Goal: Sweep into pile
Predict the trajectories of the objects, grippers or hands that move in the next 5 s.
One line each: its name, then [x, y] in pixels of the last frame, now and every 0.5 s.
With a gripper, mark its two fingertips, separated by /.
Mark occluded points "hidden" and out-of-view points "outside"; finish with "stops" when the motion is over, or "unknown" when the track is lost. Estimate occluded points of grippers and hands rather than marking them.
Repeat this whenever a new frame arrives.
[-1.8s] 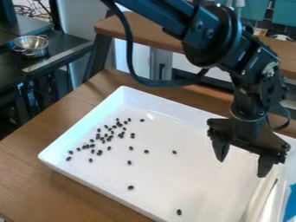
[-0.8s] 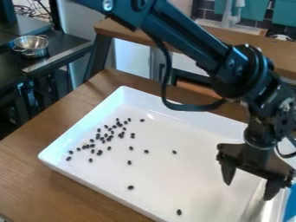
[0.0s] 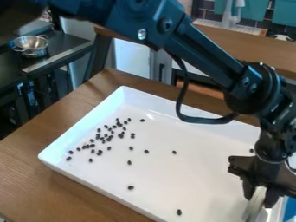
silver metal bar: [259, 194] [230, 184] [190, 168] [153, 157] [108, 150] [92, 138] [137, 136] [200, 145] [256, 168] [254, 165] [228, 158]
black beans: [106, 140] [106, 140] [106, 140] [106, 140] [99, 139] [93, 137] stops
black robot gripper: [249, 199]/[268, 207] [221, 184]/[239, 192] [181, 166]/[197, 173] [145, 153]/[160, 159] [97, 144]/[110, 149] [82, 135]/[95, 140] [127, 134]/[141, 138] [189, 145]/[206, 149] [247, 171]/[265, 176] [244, 166]/[263, 171] [219, 158]/[236, 162]

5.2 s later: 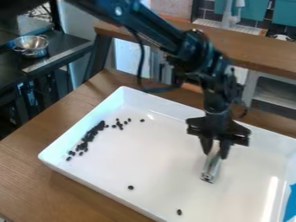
silver metal bar: [216, 155] [183, 144] [150, 131] [117, 130] [94, 121] [143, 125] [195, 148] [177, 141] [156, 138] [126, 137] [101, 131]
black robot gripper: [206, 154]/[223, 159] [174, 143]/[190, 146] [142, 130]/[157, 132] [108, 129]/[123, 130] [83, 121]/[98, 119] [134, 126]/[148, 125] [187, 148]/[204, 150] [170, 141]/[186, 142] [149, 138]/[164, 138] [118, 136]/[133, 136] [91, 130]/[106, 130]

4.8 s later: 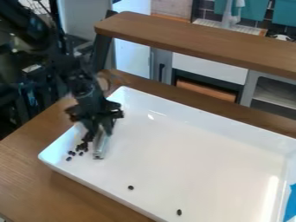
silver metal bar: [104, 136] [109, 128] [159, 136] [219, 184] [213, 198] [180, 191] [149, 174] [112, 161] [86, 146] [104, 130] [172, 132]
black robot gripper: [94, 136]/[110, 135] [99, 127]/[114, 126] [150, 138]/[167, 136] [210, 182]/[230, 183] [205, 197]/[224, 200] [170, 190]/[188, 193] [138, 170]/[154, 176] [102, 158]/[116, 165] [76, 143]/[90, 149] [94, 126]/[110, 132] [161, 133]/[179, 137]

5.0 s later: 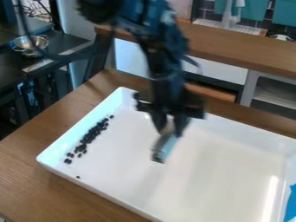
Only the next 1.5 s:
silver metal bar: [172, 132] [242, 162] [264, 193] [264, 193]
black robot gripper: [161, 133]/[179, 137] [230, 162]/[251, 167] [247, 186]/[274, 193] [235, 175]/[276, 187]

